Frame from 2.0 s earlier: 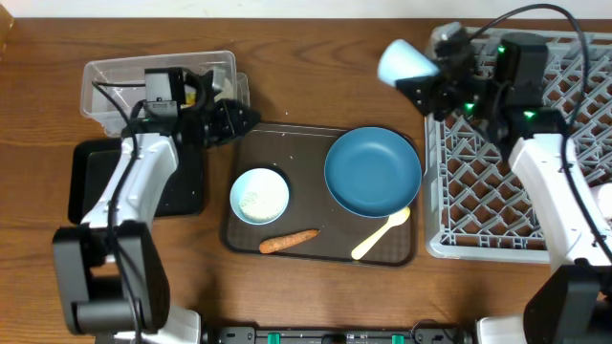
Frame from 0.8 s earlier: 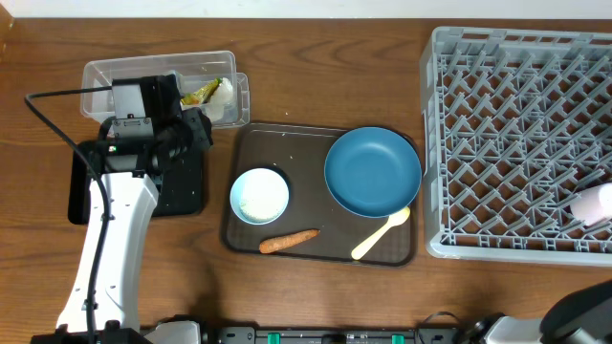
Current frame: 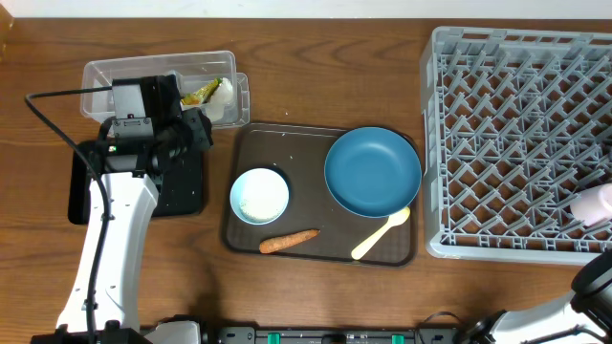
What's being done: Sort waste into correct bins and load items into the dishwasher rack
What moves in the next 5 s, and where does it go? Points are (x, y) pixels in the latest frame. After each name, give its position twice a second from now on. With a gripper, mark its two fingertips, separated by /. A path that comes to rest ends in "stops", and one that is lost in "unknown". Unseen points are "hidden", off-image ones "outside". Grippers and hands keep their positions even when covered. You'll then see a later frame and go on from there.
robot's right gripper: outside outside (609, 111)/outside (500, 85)/(531, 97) (372, 117)/(409, 97) (376, 138)/(413, 118) (378, 158)/(413, 139) (373, 163)/(406, 143) (370, 163)/(399, 143) (374, 142)/(405, 120) (372, 161)/(397, 144)

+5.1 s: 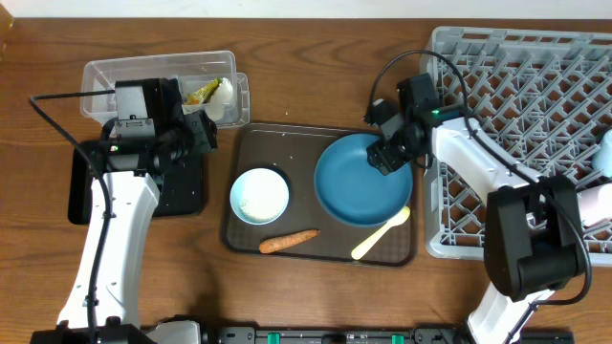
dark blue plate: (363, 180) (351, 193) (349, 197) (354, 179) (369, 131) hidden hidden hidden hidden hidden hidden
robot's right gripper: (370, 162)/(389, 148) (370, 166)/(377, 160) (376, 171)/(380, 168) (376, 171)/(376, 171) (400, 108)/(400, 108) (560, 25)/(560, 25) outside outside outside outside (610, 87)/outside

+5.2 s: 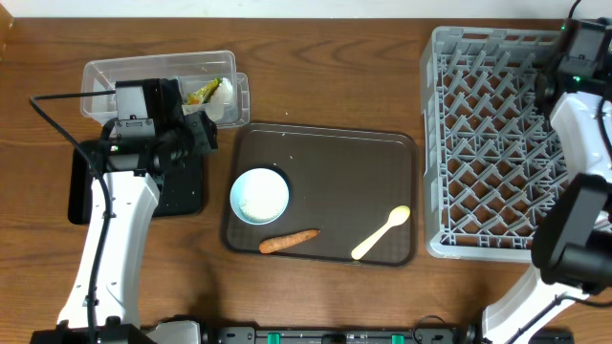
robot's left gripper: (194, 131)/(215, 126) (194, 133)/(215, 127) (194, 133)/(215, 127) (194, 134)/(216, 129) (205, 148)/(227, 144) (233, 155)/(255, 154) (279, 176)/(300, 180) (282, 186)/(302, 189) (287, 189)/(298, 191) (286, 188)/(294, 189) (283, 192)/(285, 192)
robot's right gripper: (598, 83)/outside (563, 71)/(610, 70) (512, 64)/(558, 59) (434, 90)/(473, 78) (369, 114)/(400, 95) (348, 120)/(382, 98) (349, 118)/(385, 97) stops

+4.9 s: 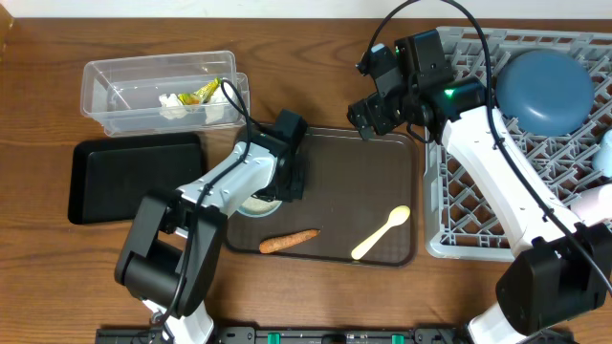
small light blue bowl: (255, 189) (249, 183) (213, 172) (166, 164) (153, 164) (153, 168) (147, 173) (142, 174) (143, 164) (150, 145) (224, 137)
white rice: (257, 194) (251, 187) (215, 175) (166, 171) (148, 186) (148, 196) (149, 195) stops
robot's left gripper: (284, 193)/(288, 193) (281, 189)/(282, 189) (246, 160)/(247, 160) (183, 147)/(184, 147) (165, 147)/(165, 146) (154, 149)/(154, 149) (133, 153)/(132, 152) (125, 149)/(125, 149) (129, 148)/(129, 147) (148, 126)/(147, 125) (245, 122)/(246, 122)

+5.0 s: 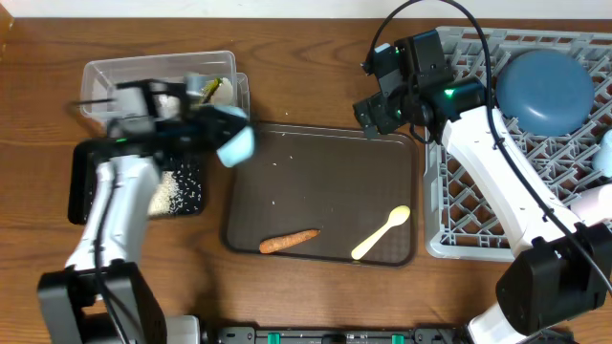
small light blue bowl: (229, 137) (284, 158) (308, 166) (315, 167) (315, 167) (313, 168) (312, 169) (315, 169) (354, 115) (461, 59) (517, 65)
robot's left gripper: (253, 125)/(253, 124) (318, 164)/(318, 164) (330, 165)/(342, 168) (255, 146)/(277, 146) (194, 161)/(215, 153) stops
robot's right gripper: (358, 116)/(398, 95) (372, 110)/(416, 95) (382, 103)/(430, 96) (360, 104)/(404, 93) (330, 145)/(355, 133) (327, 163)/(343, 155) (333, 160)/(346, 154) (338, 160)/(340, 159) (368, 123)/(368, 123) (505, 38)/(505, 38) (550, 68)/(550, 68)

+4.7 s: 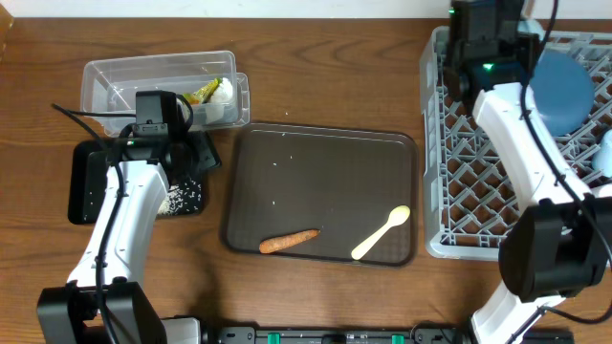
small light blue bowl: (516, 46) (518, 78) (503, 79) (488, 75) (494, 59) (487, 72) (475, 86) (464, 99) hidden hidden (462, 102)
robot's right gripper: (543, 46)/(543, 46) (540, 79)/(540, 79) (538, 85)/(538, 85) (504, 73)/(504, 73) (510, 54)/(510, 54) (502, 70)/(502, 70) (478, 99)/(480, 98) (445, 112)/(469, 107) (381, 122)/(420, 115) (356, 177)/(403, 178) (364, 218)/(409, 222)

